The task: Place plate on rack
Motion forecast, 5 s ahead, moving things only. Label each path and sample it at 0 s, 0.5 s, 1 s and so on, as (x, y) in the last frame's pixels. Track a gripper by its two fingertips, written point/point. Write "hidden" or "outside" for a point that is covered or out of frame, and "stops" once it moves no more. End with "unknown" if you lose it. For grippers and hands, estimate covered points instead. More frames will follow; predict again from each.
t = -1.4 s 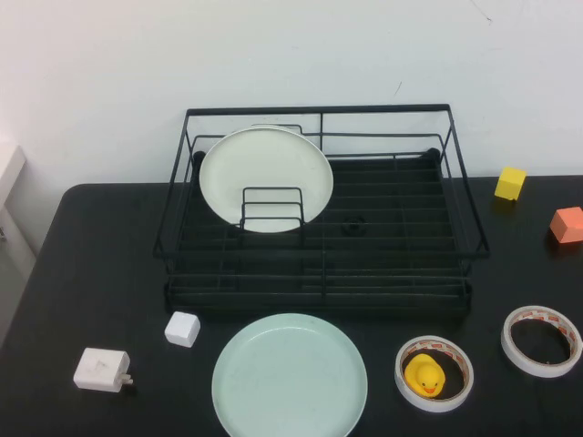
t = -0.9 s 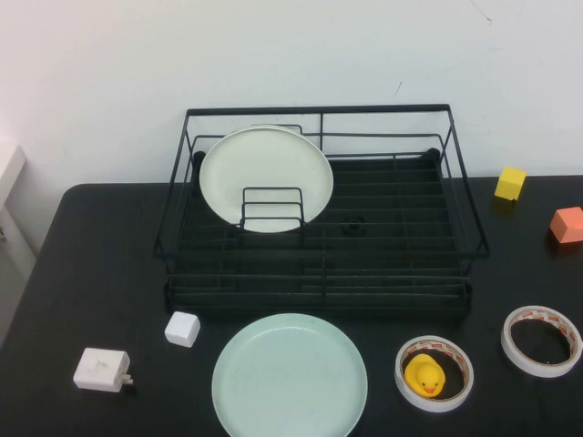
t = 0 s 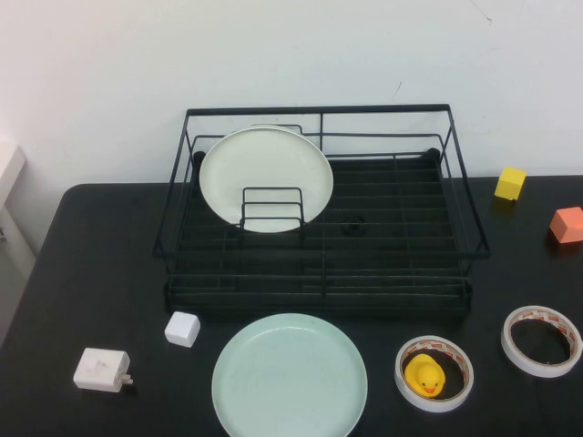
robot's left gripper: outside outside outside outside outside outside (50, 375)/(50, 375) (51, 376)/(51, 376) (51, 377)/(51, 377) (63, 382)/(63, 382) (68, 382)/(68, 382)
robot's right gripper: outside outside outside outside outside outside (445, 387)/(445, 387) (352, 410)/(352, 410) (346, 398)/(369, 395) (334, 392)/(358, 392) (340, 385)/(364, 386)

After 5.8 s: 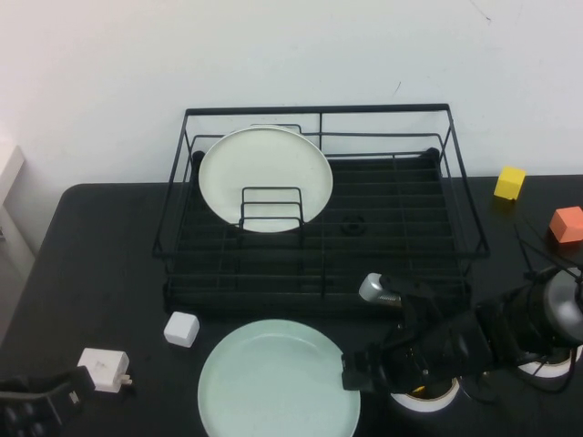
light green plate: (279, 388) (279, 383) (278, 382) (244, 375) (232, 346) (206, 255) (195, 120) (235, 144) (272, 121) (269, 118) (268, 124)
robot's left gripper: (70, 383)/(70, 383) (145, 395)/(146, 394) (140, 396)/(167, 383) (152, 392)/(159, 390) (153, 384)/(160, 388) (80, 210)/(91, 219) (109, 93)/(118, 102) (175, 90)/(181, 98) (237, 100)/(242, 107) (230, 93)/(234, 100) (230, 96)/(234, 104)
robot's right gripper: (343, 383)/(344, 383) (348, 350)/(348, 350) (356, 339)/(357, 339) (333, 325)/(334, 324) (304, 327)/(315, 287) (360, 250)/(360, 229) outside outside outside stops

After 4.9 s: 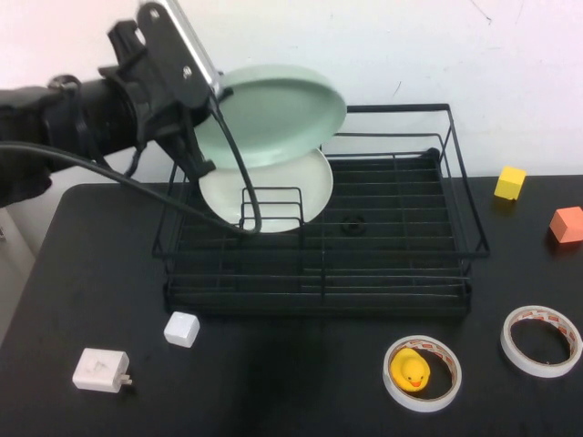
light green plate: (267, 117) (273, 152) (275, 167) (275, 172) (276, 181) (276, 189) stops
robot's left gripper: (226, 81)/(231, 89) (240, 134)/(243, 141) (244, 124)/(246, 132) (248, 139)/(252, 149) (234, 122)/(252, 165) outside (26, 15)/(27, 15) (84, 303)/(84, 304) (58, 315)/(58, 315) (55, 315)/(55, 315) outside

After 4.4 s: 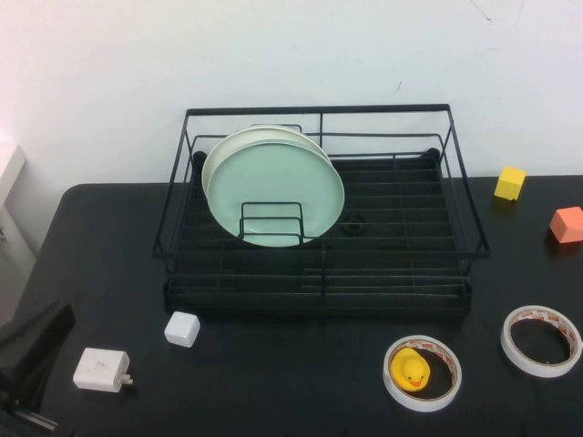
robot's left gripper: (58, 315)/(59, 315) outside outside outside stops

